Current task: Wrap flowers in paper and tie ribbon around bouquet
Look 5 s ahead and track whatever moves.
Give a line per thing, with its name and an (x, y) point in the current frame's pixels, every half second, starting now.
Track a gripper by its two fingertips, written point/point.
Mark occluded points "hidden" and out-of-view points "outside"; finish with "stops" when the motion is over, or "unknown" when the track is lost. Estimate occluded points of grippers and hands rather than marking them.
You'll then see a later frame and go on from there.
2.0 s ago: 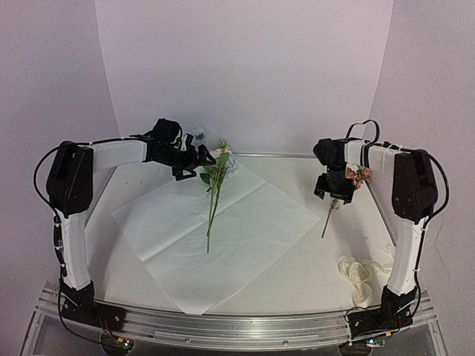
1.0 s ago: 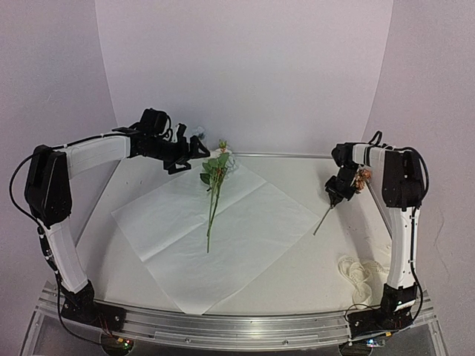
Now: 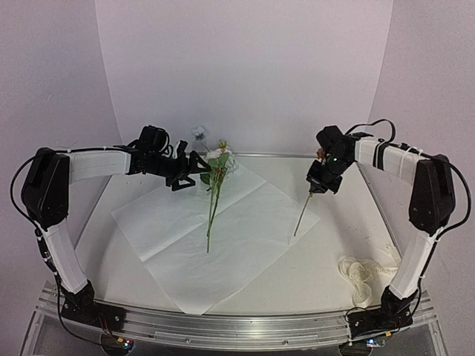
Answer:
orange flower stem: (318, 179) (272, 164) (225, 150) (216, 154) (227, 162) (220, 170) (221, 171) (222, 171) (224, 172) (232, 172) (238, 170)
left gripper: (212, 170)/(196, 184) (213, 175)/(202, 185) (214, 180)/(209, 185) (208, 185)/(205, 188) (232, 198)/(227, 201) (229, 212)/(223, 215) (220, 203)/(213, 206) (210, 194)/(203, 196) (214, 198)/(207, 200) (217, 198)/(211, 201) (216, 195)/(211, 197)
right gripper: (310, 192)/(313, 194) (262, 175)/(266, 178) (215, 158)/(219, 162) (217, 171)/(232, 185) (271, 192)/(297, 200) (283, 208)/(310, 212) (280, 215)/(304, 219) (278, 223)/(299, 226) stops

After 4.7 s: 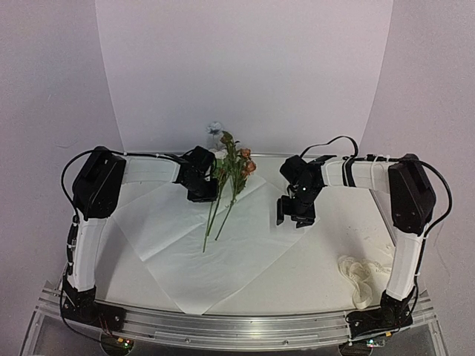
orange flower stem: (237, 171) (238, 170) (238, 168) (239, 167) (241, 166) (243, 165) (246, 166) (247, 167) (249, 166) (251, 161) (252, 150)
white rose stem: (217, 182) (215, 174) (212, 167) (211, 167) (212, 170) stops
left gripper: (217, 199)/(212, 201) (215, 192)/(210, 195) (212, 186)/(208, 189) (212, 184)/(207, 188) (215, 184)/(207, 189) (217, 185)/(207, 190) (234, 182)/(222, 185) (246, 191)/(235, 191) (243, 194)/(237, 194) (246, 191)/(241, 190) (246, 179)/(241, 180)
right gripper: (278, 225)/(297, 227) (278, 225)/(297, 227) (278, 225)/(297, 227) (278, 227)/(297, 229) (278, 229)/(298, 231) (278, 231)/(298, 233) (284, 231)/(303, 233) (298, 232)/(315, 235) (301, 234)/(318, 237) stops

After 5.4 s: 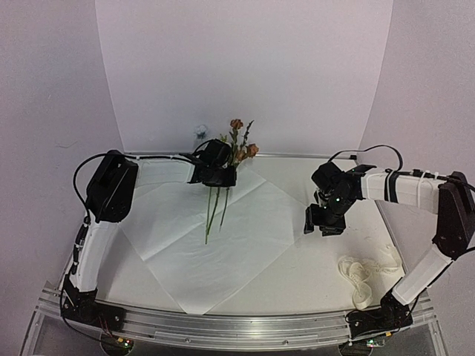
orange flower stem: (237, 155) (239, 166) (242, 177) (244, 181) (244, 182) (244, 182) (244, 182) (244, 182) (244, 183) (246, 191) (247, 193)
white rose stem: (212, 173) (212, 173) (211, 174) (211, 174) (211, 174) (211, 174) (211, 174) (211, 174) (211, 174) (210, 183) (210, 186)
blue flower stem: (220, 170) (219, 170) (218, 171) (218, 171) (218, 171) (218, 171) (218, 171) (218, 171) (218, 171) (218, 179) (218, 181)
white wrapping paper: (212, 228) (212, 228) (212, 228) (212, 228) (212, 228) (212, 228) (212, 228) (212, 228) (212, 229) (215, 237) (217, 233)
left gripper: (235, 185)/(230, 186) (233, 194)/(226, 195) (231, 202)/(222, 203) (228, 189)/(217, 192) (196, 198)/(187, 206) (170, 203)/(161, 213) (158, 204)/(149, 214) (156, 205)/(147, 214) (156, 203)/(147, 212) (158, 203)/(150, 211) (160, 196)/(152, 205)
right gripper: (304, 234)/(322, 236) (304, 234)/(322, 236) (304, 234)/(323, 237) (296, 237)/(318, 238) (274, 268)/(289, 273) (238, 305)/(248, 313) (213, 317)/(221, 326) (203, 314)/(208, 322) (201, 313)/(205, 318) (215, 319)/(218, 323) (215, 272)/(219, 276)

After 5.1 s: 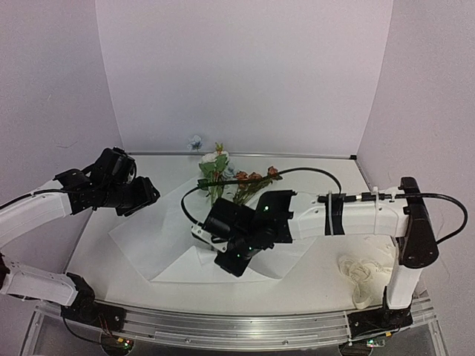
white wrapping paper: (217, 231) (217, 227) (217, 223) stops
left gripper: (160, 195)/(152, 203) (168, 201)/(159, 208) (176, 208)/(167, 215) (180, 221)/(172, 226) (183, 236)/(177, 240) (185, 243)/(179, 246) (186, 244)/(180, 247) (186, 244)/(180, 247) (186, 243)/(181, 246) stops
right gripper: (215, 261)/(218, 265) (214, 234)/(217, 238) (213, 203)/(216, 207) (217, 198)/(221, 206) (222, 200)/(227, 213) (226, 213)/(229, 224) (218, 250)/(223, 253) (232, 255)/(237, 258) (256, 256)/(261, 259) (279, 256)/(284, 260) (291, 253)/(296, 258)

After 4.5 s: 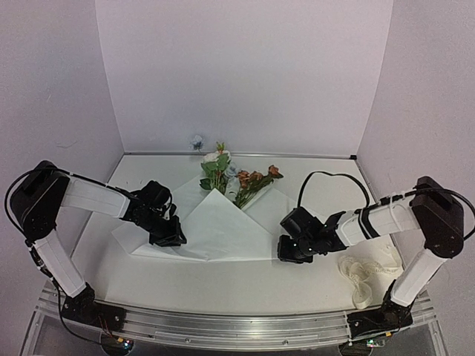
left gripper: (186, 243)/(181, 245) (186, 240)/(180, 242) (192, 243)/(185, 245) (200, 248)/(193, 251) (202, 258)/(195, 260) (189, 255)/(182, 259) (168, 248)/(162, 254) (161, 251)/(154, 256) (174, 251)/(168, 255) (168, 249)/(162, 255) (156, 247)/(149, 254)
right gripper: (278, 257)/(283, 260) (291, 254)/(295, 258) (282, 254)/(287, 258) (265, 255)/(269, 259) (258, 256)/(262, 260) (257, 256)/(261, 260) (256, 256)/(260, 260) stops

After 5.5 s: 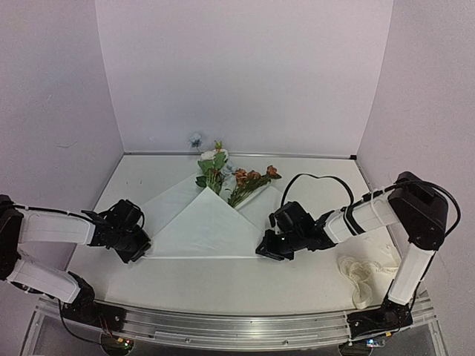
orange flower stem: (245, 190) (245, 190) (245, 189) (245, 190) (246, 190) (246, 190) (246, 190) (247, 191) (249, 193) (252, 191) (256, 187)
white rose stem: (209, 182) (209, 182) (209, 182) (210, 184) (210, 184) (210, 184) (210, 184) (212, 186) (214, 187) (219, 187) (226, 187)
blue flower stem: (217, 179) (217, 179) (217, 179) (218, 180) (218, 180) (218, 180) (218, 180) (220, 182) (222, 183) (227, 183) (233, 183)
white wrapping paper: (212, 219) (212, 219) (213, 218) (216, 220) (217, 220) (217, 220) (218, 221) (219, 222) (221, 224) (220, 223) (216, 221)
left gripper: (151, 245)/(144, 254) (144, 242)/(135, 256) (138, 235)/(126, 251) (157, 217)/(147, 228) (203, 231)/(194, 234) (209, 237)/(200, 240) (212, 238)/(203, 241) (227, 243)/(218, 245) (245, 253)/(237, 255) (253, 257)/(245, 258) (256, 257)/(249, 257)
right gripper: (255, 251)/(260, 255) (257, 251)/(262, 254) (258, 250)/(263, 254) (264, 250)/(272, 255) (287, 253)/(300, 261) (288, 245)/(296, 253) (293, 249)/(298, 255) (297, 251)/(300, 256) (301, 252)/(302, 258) (293, 243)/(294, 249) (277, 228)/(280, 233)

